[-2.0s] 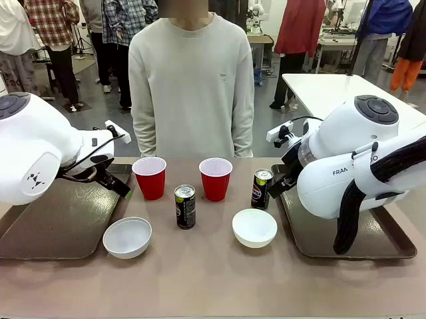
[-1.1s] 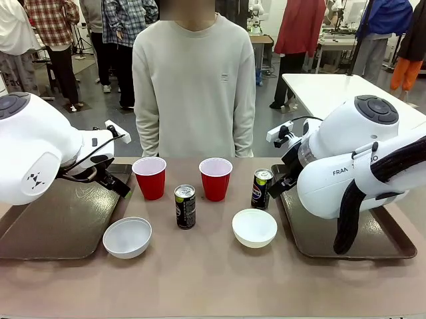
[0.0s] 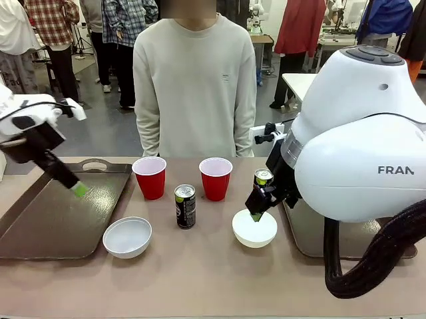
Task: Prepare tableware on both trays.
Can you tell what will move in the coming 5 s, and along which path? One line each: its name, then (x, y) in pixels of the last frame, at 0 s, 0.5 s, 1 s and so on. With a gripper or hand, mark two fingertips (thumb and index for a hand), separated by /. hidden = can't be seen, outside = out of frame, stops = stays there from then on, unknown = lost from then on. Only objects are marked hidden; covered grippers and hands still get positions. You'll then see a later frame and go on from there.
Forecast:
black Pepsi can: (185, 207) (185, 207) (185, 207) (185, 207) (185, 207) (185, 207) (185, 207) (185, 207) (185, 207) (184, 201) (184, 153)
hand on the left: outside outside outside outside outside outside (174, 142)/(175, 148) (187, 164)/(173, 178) (198, 193)/(175, 206) (197, 197)/(176, 206) (189, 145)/(185, 156)
robot's left gripper: (87, 193)/(71, 179) (78, 198)/(63, 184) (72, 218)/(56, 206) (31, 153)/(29, 171) outside outside stops
robot's right gripper: (289, 205)/(256, 216) (297, 203)/(264, 211) (312, 205)/(281, 202) (344, 163)/(339, 139) (408, 225)/(411, 205) outside outside outside (381, 210)/(348, 208) (328, 188)/(291, 189) (326, 186)/(289, 186)

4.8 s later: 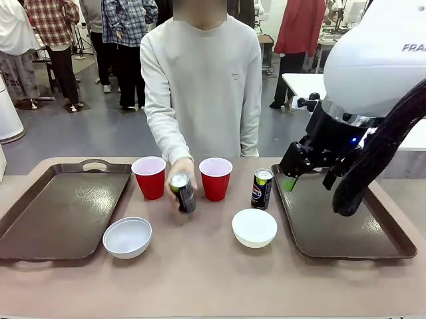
black Pepsi can: (183, 193) (186, 93) (174, 88) (132, 128) (89, 168) (73, 184) stops
black Pepsi can: (262, 189) (262, 189) (262, 189) (262, 189) (262, 189) (262, 189) (262, 189) (262, 189) (262, 189) (262, 188) (305, 178)
white bowl: (254, 228) (254, 228) (254, 228) (255, 228) (255, 228) (260, 226) (267, 222) (275, 218) (311, 205) (346, 193) (353, 191)
hand on the left: (196, 189)/(174, 198) (178, 80)/(201, 93) (162, 87)/(186, 91) (130, 120)/(135, 120) (99, 154)/(83, 148) outside outside outside outside outside outside
hand on the right: outside outside outside outside outside outside outside (220, 155)/(230, 159) (234, 168)/(248, 173) (247, 182)/(266, 186) (294, 176)/(318, 171)
robot's right gripper: (325, 188)/(288, 188) (313, 186)/(277, 182) (293, 220)/(260, 220) (284, 215)/(265, 215) (281, 227)/(268, 227) (275, 226)/(274, 226) (291, 217)/(290, 217) (299, 213)/(297, 213) (321, 200)/(319, 201) (369, 188)/(367, 188) (372, 186)/(371, 186)

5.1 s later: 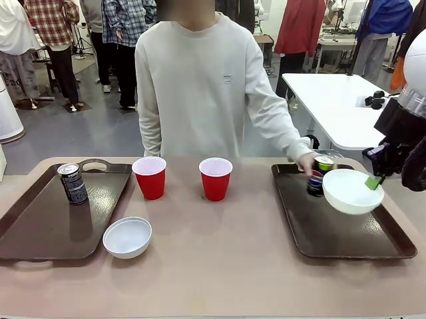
black Pepsi can: (319, 176) (333, 180) stops
white bowl: (353, 191) (393, 227) (374, 223) (356, 219) (337, 215) (338, 224) stops
hand on the right: (309, 175)/(334, 167) (325, 183)/(350, 180) outside outside outside outside outside outside outside outside outside
robot's right gripper: (373, 189)/(372, 189) (416, 221)/(414, 221) (400, 220)/(399, 220) (369, 201)/(367, 201) (355, 211)/(353, 211) (367, 213)/(341, 217) (368, 208)/(344, 212) (379, 184)/(367, 169) outside outside outside

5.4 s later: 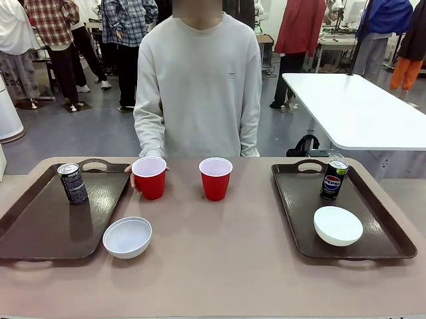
red plastic cup: (150, 177) (169, 142) (188, 106) (196, 86) (197, 77) (194, 81) (167, 117) (130, 155) (99, 183) (99, 187) (99, 187)
hand on the left: (168, 169)/(133, 185) (171, 142)/(169, 149) (174, 115)/(204, 114) (179, 94)/(214, 96) (179, 82)/(215, 88) (177, 87)/(212, 92) (167, 114)/(163, 128) (145, 149)/(112, 164) (121, 178)/(87, 179) (124, 180)/(98, 168) outside
robot's left gripper: outside outside outside outside (17, 189)/(12, 190) (95, 186)/(78, 175) (95, 185)/(77, 174) (92, 184)/(75, 174) (50, 183)/(34, 177) (55, 189)/(38, 182) (84, 199)/(62, 200)

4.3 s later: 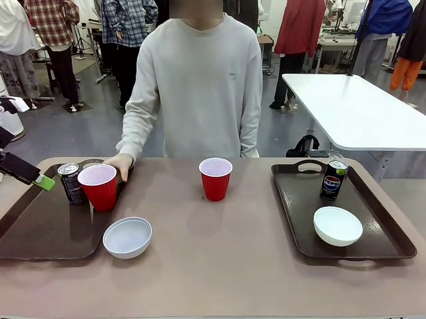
white bowl: (127, 237) (127, 237) (127, 237) (127, 237) (127, 237) (127, 237) (127, 237) (127, 237) (127, 237) (131, 237) (139, 236)
red plastic cup: (216, 179) (216, 179) (216, 179) (216, 179) (216, 179) (216, 179) (216, 179) (216, 179) (215, 179) (218, 174) (229, 161)
hand on the right: outside outside outside outside outside outside outside (226, 145)/(232, 157) (218, 161)/(235, 178) (212, 159)/(231, 173) (224, 146)/(244, 160)
robot's left gripper: (51, 187)/(34, 181) (70, 197)/(50, 195) (97, 189)/(73, 189) (101, 189)/(73, 190) (139, 199)/(107, 196) (143, 204)/(117, 193) (147, 217)/(127, 203) (144, 224)/(126, 208) (137, 224)/(132, 219) (135, 226)/(131, 221) (131, 223)/(130, 222)

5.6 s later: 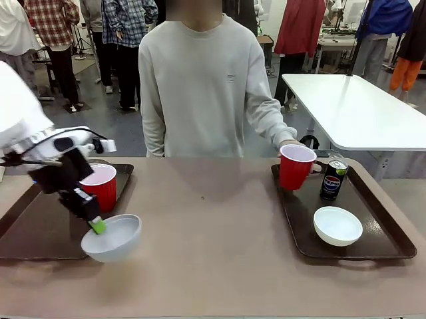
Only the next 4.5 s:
white bowl: (112, 238) (80, 238) (73, 228) (69, 226) (68, 229) (69, 231) stops
red plastic cup: (296, 167) (306, 177) stops
hand on the right: (279, 156)/(315, 164) (288, 171)/(319, 167) (294, 152)/(307, 153) outside outside outside outside outside outside outside
robot's left gripper: (103, 230)/(102, 230) (70, 235)/(69, 234) (59, 222)/(58, 222) (51, 222)/(50, 222) (63, 226)/(41, 225) (60, 221)/(41, 221) (57, 194)/(26, 196) (39, 198)/(4, 198) (49, 166)/(31, 178) (24, 177)/(40, 201)

